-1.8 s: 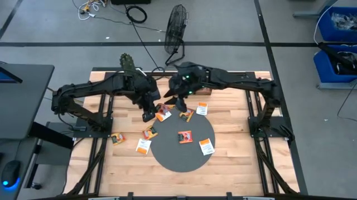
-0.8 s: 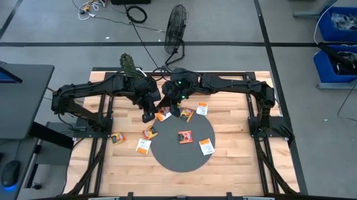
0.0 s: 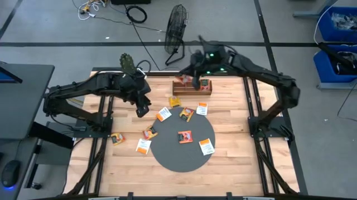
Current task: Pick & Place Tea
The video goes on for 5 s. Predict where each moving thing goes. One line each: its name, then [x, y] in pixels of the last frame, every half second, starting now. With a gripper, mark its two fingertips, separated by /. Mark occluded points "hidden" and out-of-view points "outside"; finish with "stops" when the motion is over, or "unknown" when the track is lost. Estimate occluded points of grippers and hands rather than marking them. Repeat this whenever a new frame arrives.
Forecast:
red tea packet: [184, 79] [197, 83] [204, 84] stops
robot's left gripper: [150, 101]/[151, 104] [156, 97]/[157, 99] [162, 93]/[163, 95] [164, 91]/[165, 93] [164, 91]/[165, 93] [164, 91]/[165, 93] [164, 91]/[165, 93] [157, 99]/[158, 101] [146, 112]/[148, 118] [126, 131]/[126, 137] [125, 133]/[122, 139]
robot's right gripper: [180, 73]/[180, 73] [196, 76]/[196, 76] [207, 76]/[207, 76] [205, 77]/[205, 77] [205, 78]/[205, 78] [205, 79]/[206, 78] [204, 76]/[206, 73] [202, 88]/[202, 84] [200, 102]/[200, 98] [199, 111]/[199, 107] [198, 109]/[197, 104]

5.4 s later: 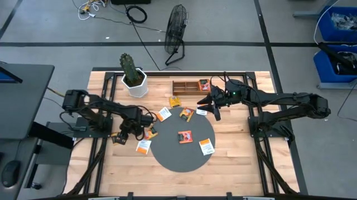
yellow tea packet: [118, 138] [118, 138] [117, 137] [139, 124] [170, 97] [186, 82] [194, 80] [197, 81] [197, 81] [194, 76] [191, 79]
robot's left gripper: [124, 133]/[121, 139] [122, 136]/[119, 141] [119, 137]/[119, 137] [144, 124]/[144, 124] [173, 89]/[173, 89] [184, 78]/[184, 78] [189, 79]/[189, 79] [193, 81]/[193, 81] [191, 80]/[192, 81] [172, 77]/[173, 79] [164, 87]/[165, 90]
robot's right gripper: [197, 108]/[197, 104] [197, 108]/[197, 104] [197, 107]/[197, 103] [198, 108]/[198, 104] [200, 100]/[200, 95] [200, 89]/[200, 84] [201, 85]/[201, 80] [201, 85]/[201, 80] [202, 83]/[202, 83] [199, 75]/[199, 75] [192, 74]/[192, 74]

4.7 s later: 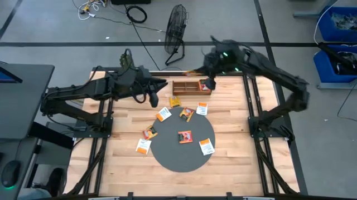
yellow tea packet: [192, 73] [190, 83] stops
robot's left gripper: [166, 81]/[168, 83] [164, 90]/[165, 93] [164, 93]/[165, 95] [164, 93]/[165, 95] [165, 93]/[166, 96] [162, 95]/[163, 98] [148, 111]/[149, 114] [140, 126]/[143, 127] [141, 127]/[148, 130] [142, 131]/[147, 134] [144, 131]/[145, 132]
robot's right gripper: [197, 71]/[197, 71] [192, 81]/[192, 81] [194, 84]/[194, 84] [194, 82]/[194, 82] [192, 83]/[192, 81] [191, 82]/[193, 76] [187, 96]/[188, 91] [187, 114]/[188, 110] [185, 118]/[186, 114] [185, 118]/[186, 114] [185, 115]/[186, 111]

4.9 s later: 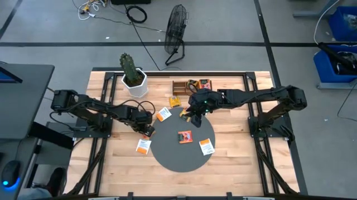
yellow tea packet: [148, 132] [155, 119] [163, 107] [167, 99] [167, 99] [167, 98] [167, 94] [166, 91] [166, 89] [167, 89] [175, 84]
robot's left gripper: [144, 132]/[145, 132] [156, 117]/[157, 117] [165, 101]/[166, 101] [165, 99]/[166, 99] [165, 99]/[166, 99] [165, 98]/[166, 98] [162, 96]/[162, 97] [163, 90]/[164, 91] [164, 90]/[164, 90] [163, 89]/[165, 91] [158, 85]/[163, 90]
robot's right gripper: [185, 115]/[186, 111] [185, 108]/[187, 104] [180, 95]/[182, 93] [171, 97]/[174, 94] [168, 96]/[170, 95] [172, 89]/[172, 89] [182, 78]/[182, 78] [174, 85]/[175, 82] [169, 90]/[170, 87] [169, 88]/[169, 87] [171, 85]/[171, 85]

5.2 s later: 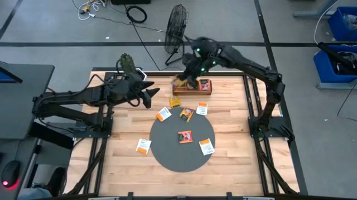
yellow tea packet: [179, 82] [191, 78] [192, 84] stops
robot's left gripper: [155, 83]/[160, 88] [153, 82]/[158, 87] [153, 82]/[158, 87] [153, 82]/[158, 87] [153, 82]/[158, 88] [152, 84]/[157, 89] [160, 99]/[166, 103] [172, 109]/[178, 111] [176, 116]/[182, 117] [180, 115]/[185, 116] [181, 114]/[183, 114]
robot's right gripper: [179, 79]/[179, 79] [191, 74]/[191, 74] [191, 82]/[191, 82] [191, 84]/[191, 84] [190, 84]/[191, 79] [191, 84]/[192, 77] [197, 96]/[198, 91] [200, 103]/[203, 99] stops

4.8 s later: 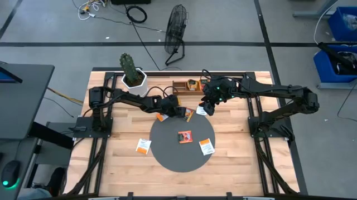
yellow tea packet: [186, 114] [187, 114] [191, 112] [191, 89] [186, 63] [185, 61] [185, 60] [185, 59] [187, 57] [191, 59] [193, 72]
robot's left gripper: [181, 114]/[184, 114] [182, 114]/[183, 114] [188, 111]/[188, 111] [185, 90]/[185, 90] [180, 68]/[180, 68] [179, 66]/[179, 66] [178, 64]/[178, 64] [178, 65]/[178, 65] [180, 67]/[180, 67] [188, 85]/[188, 86] [180, 105]/[180, 106]
robot's right gripper: [199, 106]/[201, 101] [199, 105]/[201, 100] [198, 105]/[201, 100] [200, 94]/[204, 90] [198, 74]/[198, 74] [190, 72]/[189, 71] [187, 67]/[186, 67] [188, 66]/[187, 66] [189, 64]/[189, 64] [194, 61]/[194, 61] [200, 68]/[200, 68]

